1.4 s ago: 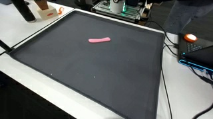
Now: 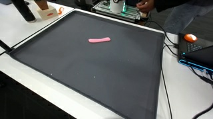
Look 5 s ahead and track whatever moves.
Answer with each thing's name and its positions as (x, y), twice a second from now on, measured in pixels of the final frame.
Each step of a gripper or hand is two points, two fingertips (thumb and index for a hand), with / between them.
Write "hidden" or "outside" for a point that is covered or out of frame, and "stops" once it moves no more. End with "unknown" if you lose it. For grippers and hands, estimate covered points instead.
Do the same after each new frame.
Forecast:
white dough scraper: hidden hidden hidden hidden hidden hidden hidden hidden (121, 27) (120, 30) (116, 29)
gripper: outside outside outside outside outside outside (123, 8)/(124, 9) (123, 20)/(124, 20) (120, 25)/(121, 25) (119, 28)/(120, 28) (118, 28)/(118, 28)

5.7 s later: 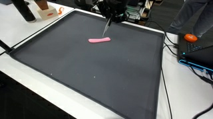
white dough scraper: (107, 26) (94, 17) (83, 13) (82, 13) (83, 15) (83, 18) (85, 19) (87, 21) (90, 21) hidden hidden
human hand: outside outside (180, 1)/(184, 3) (178, 1)/(182, 5) (178, 2)/(182, 6) (178, 2)/(183, 7) (181, 3)/(185, 8) (186, 1)/(190, 6) (192, 0)/(197, 2) outside outside
gripper: (107, 24)/(108, 24) (94, 15)/(95, 16) (82, 13)/(82, 14) (81, 15)/(82, 15) (83, 17)/(83, 17) (83, 19)/(84, 19) (85, 20)/(85, 20) (87, 22)/(87, 22) (90, 23)/(90, 23) (92, 21)/(92, 21) (96, 12)/(96, 12)

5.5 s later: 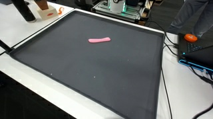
white dough scraper: hidden hidden hidden hidden (106, 22) (106, 27) (105, 32) (105, 35) (106, 36) stops
gripper: outside outside outside (106, 12)/(107, 12) (106, 22)/(107, 22) (106, 27)/(106, 27) (105, 32)/(105, 32) (105, 34)/(105, 34) (106, 36)/(106, 36) (106, 38)/(106, 38) (106, 36)/(106, 36)

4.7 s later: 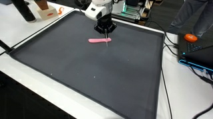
white dough scraper: (106, 38) (105, 35) (104, 33) (105, 32) (105, 35) (107, 38) (110, 40) (112, 41) (115, 41) (118, 34) (122, 25)
gripper: (106, 37)/(106, 37) (105, 34)/(106, 34) (103, 30)/(104, 30) (104, 30)/(105, 30) (104, 34)/(105, 34) (106, 37)/(107, 37) (109, 40)/(110, 40) (111, 42)/(111, 42) (114, 41)/(114, 40) (117, 34)/(118, 34) (120, 22)/(121, 23)

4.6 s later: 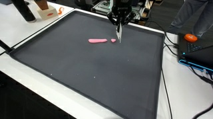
white dough scraper: (119, 32) (122, 23) (127, 20) (130, 24) (128, 28) (125, 32) (121, 34) (115, 34) (105, 31) (95, 27) (86, 25)
gripper: (118, 32)/(119, 32) (121, 21)/(122, 21) (126, 18)/(127, 18) (128, 23)/(129, 24) (127, 27)/(128, 27) (124, 30)/(124, 30) (120, 32)/(120, 32) (115, 31)/(115, 31) (106, 29)/(107, 29) (92, 24)/(93, 24) (83, 22)/(83, 22)

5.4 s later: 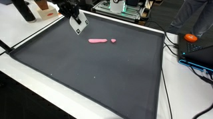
white dough scraper: (79, 23) (78, 25) (78, 26) (80, 27) (82, 28) (87, 29) (92, 29) (100, 29) (104, 25) (104, 16) (103, 10)
gripper: (79, 24)/(80, 24) (77, 25)/(78, 25) (78, 27)/(79, 27) (80, 28)/(80, 28) (82, 29)/(83, 29) (86, 30)/(87, 30) (93, 30)/(93, 30) (101, 29)/(101, 29) (104, 25)/(105, 25) (104, 16)/(104, 16) (103, 9)/(104, 9)

